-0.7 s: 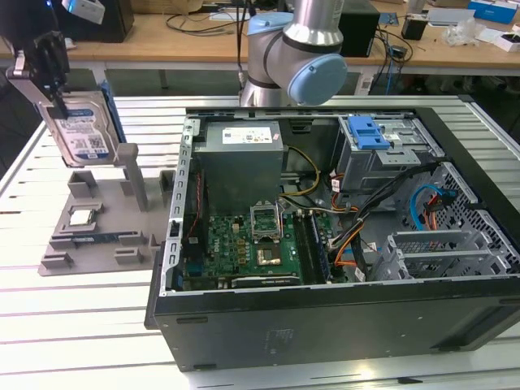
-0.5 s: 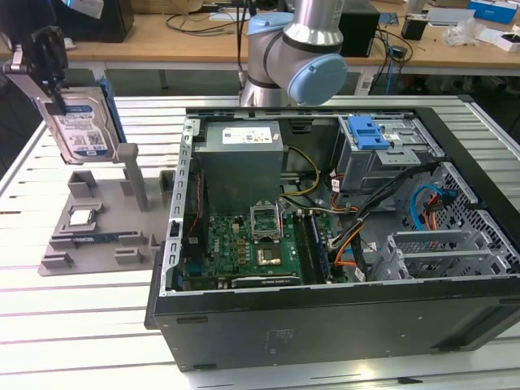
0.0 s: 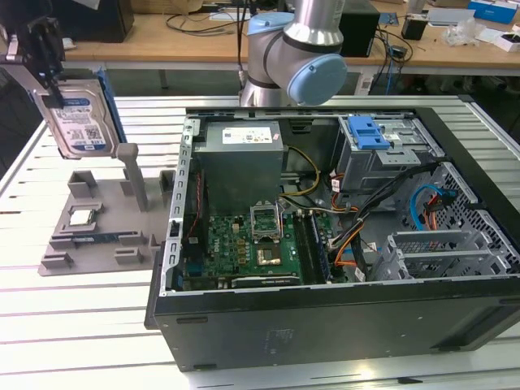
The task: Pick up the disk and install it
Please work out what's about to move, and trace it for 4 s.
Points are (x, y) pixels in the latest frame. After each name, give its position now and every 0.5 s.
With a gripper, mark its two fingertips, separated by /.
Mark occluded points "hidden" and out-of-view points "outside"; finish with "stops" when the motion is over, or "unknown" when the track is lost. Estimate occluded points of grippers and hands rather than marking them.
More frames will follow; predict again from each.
hard disk in blue caddy: (78, 116) (75, 110) (72, 101) (67, 89) (63, 78) (58, 67) (55, 58) (52, 50) (50, 42)
black robot gripper: (55, 107)/(58, 102) (52, 100)/(55, 94) (47, 90)/(51, 85) (42, 78)/(45, 73) (37, 66)/(40, 61) (32, 53)/(35, 49) (27, 43)/(31, 39) (23, 34)/(27, 30) (19, 24)/(23, 21)

